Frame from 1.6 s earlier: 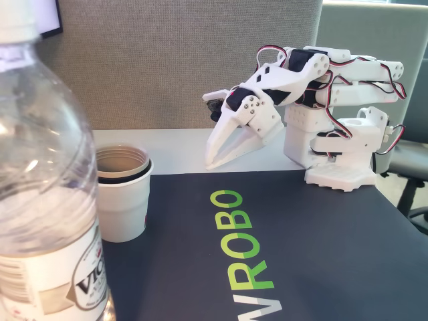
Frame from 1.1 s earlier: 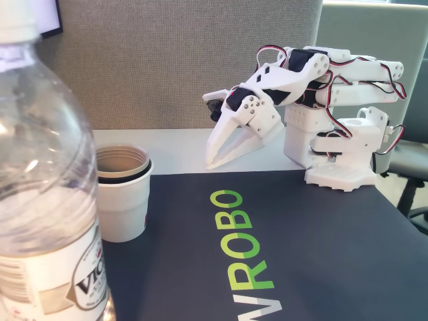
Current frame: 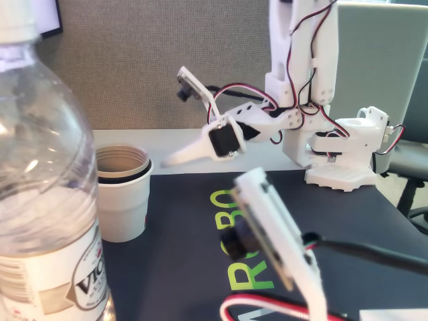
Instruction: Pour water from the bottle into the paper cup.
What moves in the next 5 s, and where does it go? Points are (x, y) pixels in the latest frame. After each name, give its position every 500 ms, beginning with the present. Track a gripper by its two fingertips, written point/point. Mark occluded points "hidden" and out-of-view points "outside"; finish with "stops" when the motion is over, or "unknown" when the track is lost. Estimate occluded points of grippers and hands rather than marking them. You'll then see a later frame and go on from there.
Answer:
clear plastic bottle: (37, 197) (29, 195) (21, 193) (13, 191) hidden hidden hidden (30, 12) (30, 25) (30, 48) (30, 73)
stacked paper cup: (120, 193) (115, 193) (111, 193) (106, 193) (140, 179) (174, 165) (129, 150) (114, 151) (146, 174) (150, 183) (143, 180)
right gripper: (161, 165)/(163, 162) (148, 176)/(138, 166) (135, 187)/(113, 170) (122, 199)/(88, 174) (161, 189)/(111, 168) (199, 179)/(134, 162) (144, 160)/(97, 141) (127, 160)/(85, 140) (166, 189)/(109, 168) (170, 200)/(111, 177) (162, 198)/(105, 173)

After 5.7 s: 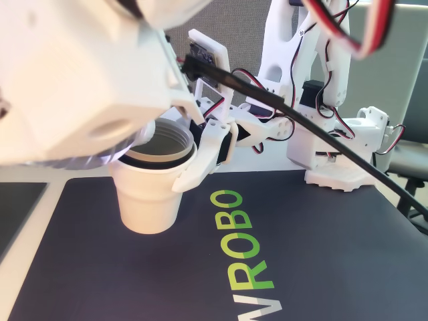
clear plastic bottle: (30, 94) (33, 83) (36, 72) (43, 66) (51, 61) (58, 59) (60, 67) (60, 68) stops
stacked paper cup: (151, 175) (153, 176) (154, 178) (159, 175) (165, 172) (172, 170) (184, 176) (181, 177) (177, 179) stops
right gripper: (173, 190)/(112, 168) (176, 191)/(113, 170) (178, 192)/(114, 173) (184, 188)/(119, 170) (190, 183)/(125, 167) (199, 180)/(133, 166) (215, 187)/(144, 174) (210, 189)/(140, 176) (206, 191)/(136, 178) stops

